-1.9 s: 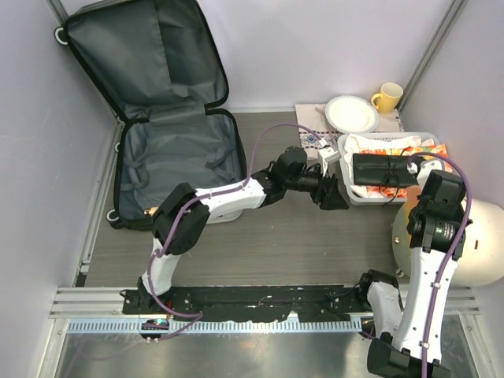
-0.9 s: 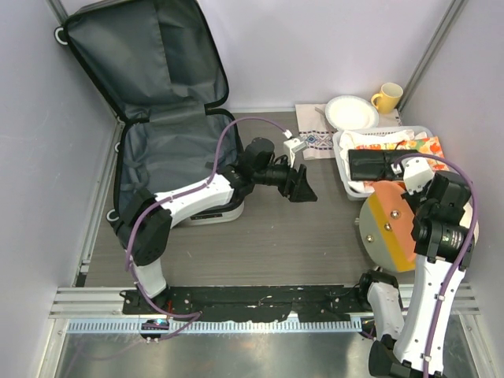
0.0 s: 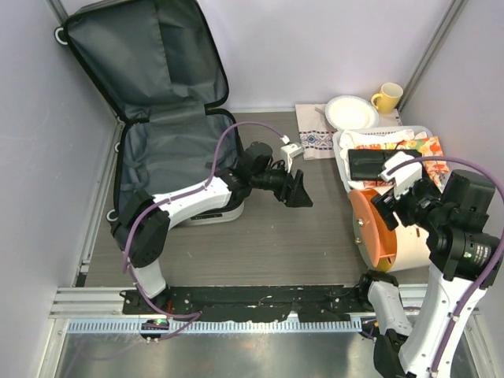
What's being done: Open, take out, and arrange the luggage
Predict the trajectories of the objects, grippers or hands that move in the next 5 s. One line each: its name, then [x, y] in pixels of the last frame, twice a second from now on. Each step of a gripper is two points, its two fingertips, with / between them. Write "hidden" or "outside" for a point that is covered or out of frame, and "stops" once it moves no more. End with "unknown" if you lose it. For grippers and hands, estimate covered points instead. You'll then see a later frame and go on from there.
cream round drawer organizer: [399, 228] [399, 228] [402, 226] [404, 224] [404, 223] [404, 222] [406, 222] [406, 222] [406, 219] [400, 224] [367, 224]
robot's left gripper: [303, 194]/[312, 203] [298, 197]/[307, 206] [294, 199]/[303, 208] [291, 202]/[300, 211] [292, 223]/[300, 230] [345, 235]/[354, 242] [363, 221]/[373, 229] [364, 218]/[375, 227] [360, 215]/[371, 226] [367, 204]/[378, 214] [320, 207]/[333, 216]
robot's right gripper: [378, 203]/[402, 184] [416, 175]/[445, 170] [455, 201]/[482, 198] [448, 230]/[470, 223] [442, 232]/[462, 222] [440, 239]/[461, 229] [444, 246]/[467, 235] [438, 246]/[460, 238] [452, 245]/[479, 235] [445, 260]/[468, 253] [410, 261]/[430, 249]

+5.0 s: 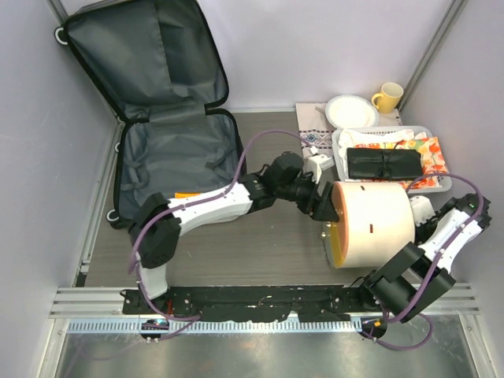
cream round drawer organizer: [370, 224] [334, 218] [333, 218] [332, 218] [316, 218] [322, 219] stops
robot's left gripper: [326, 207]/[338, 217] [290, 199]/[303, 208] [275, 197]/[286, 206] [247, 191]/[251, 210] [264, 207]/[266, 227] [288, 204]/[292, 223] [251, 181]/[257, 199] [256, 188]/[256, 209] [287, 200]/[286, 217] [293, 206]/[293, 212] [265, 205]/[266, 215]
robot's right gripper: [415, 260]/[436, 249] [381, 257]/[396, 242] [386, 226]/[405, 216] [393, 204]/[415, 194] [359, 219]/[375, 208] [368, 179]/[390, 170] [367, 132]/[391, 123] [340, 168]/[359, 156] [340, 206]/[351, 194] stops

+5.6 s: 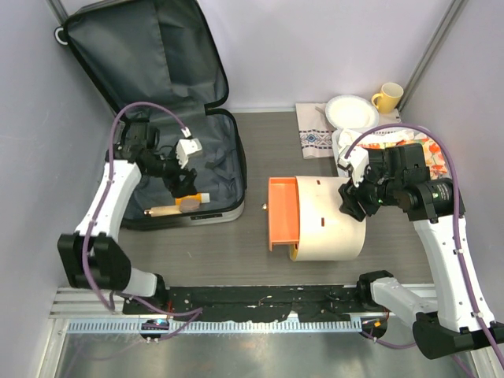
orange tube with white cap: [192, 198] [192, 198] [193, 199] [193, 199] [194, 198] [196, 198] [198, 197] [201, 195] stops
robot's left gripper: [189, 175]/[197, 192] [185, 183]/[185, 198] [194, 189]/[194, 196] [183, 173]/[184, 187] [193, 201]/[191, 214] [192, 199]/[192, 208] [191, 172]/[193, 181] [201, 197]/[202, 212] [202, 203]/[202, 203] [198, 179]/[200, 191] [210, 186]/[211, 195]

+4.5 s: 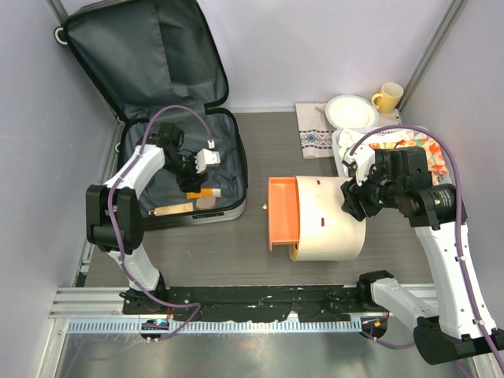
orange tube with white cap: [203, 193] [203, 193] [195, 186] [226, 170] [256, 173] [272, 184] [279, 195] [286, 205] hidden hidden hidden
robot's left gripper: [199, 179]/[201, 192] [210, 187]/[211, 194] [203, 183]/[203, 187] [224, 143]/[225, 146] [259, 162]/[262, 162] [275, 176]/[277, 175] [273, 175]/[280, 174] [264, 196]/[265, 196] [288, 203]/[294, 206] [261, 218]/[263, 228] [289, 212]/[288, 226]

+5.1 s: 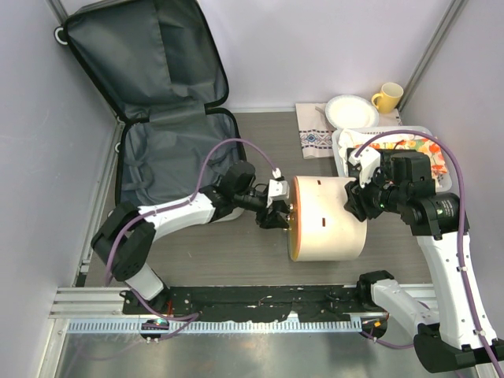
beige tube with gold cap: hidden hidden hidden [172, 209] [172, 209] [172, 208] [177, 196] [201, 188] [226, 182] [260, 189] [284, 213]
robot's left gripper: [290, 213]/[289, 227] [287, 218]/[288, 223] [259, 219]/[259, 229] [212, 180]/[219, 199] [189, 196]/[193, 209] [188, 204]/[189, 209] [190, 189]/[191, 190] [207, 163]/[208, 163] [240, 168]/[241, 168] [264, 168]/[265, 168] [268, 183]/[285, 177]
robot's right gripper: [345, 207]/[356, 199] [346, 207]/[356, 199] [346, 208]/[356, 199] [346, 208]/[356, 199] [349, 208]/[360, 199] [352, 205]/[363, 196] [355, 202]/[367, 194] [356, 201]/[367, 193] [355, 201]/[366, 193] [357, 210]/[368, 202] [357, 213]/[369, 206]

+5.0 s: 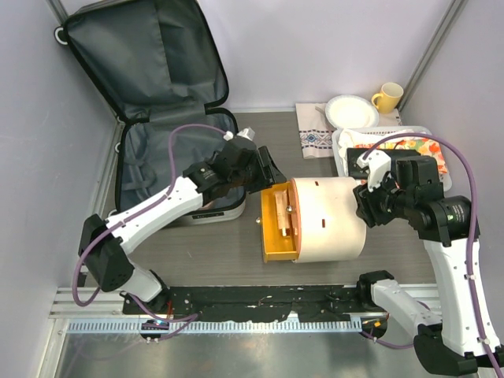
cream round drawer organizer: [321, 220] [321, 220] [328, 220] [335, 221] [335, 221] [335, 221] [339, 221] [339, 220] [337, 220] [332, 220] [329, 220]
beige tube with gold cap: [283, 213] [294, 216] hidden hidden hidden hidden hidden hidden hidden hidden hidden
robot's left gripper: [271, 184]/[285, 178] [231, 176]/[232, 176] [268, 219]/[269, 219] [286, 214]/[294, 219] [267, 227]/[271, 239] [289, 229]/[291, 240] [298, 231]/[300, 241] [298, 231]/[300, 237] [294, 233]/[296, 238] [268, 234]/[272, 249] [220, 163]/[234, 182]

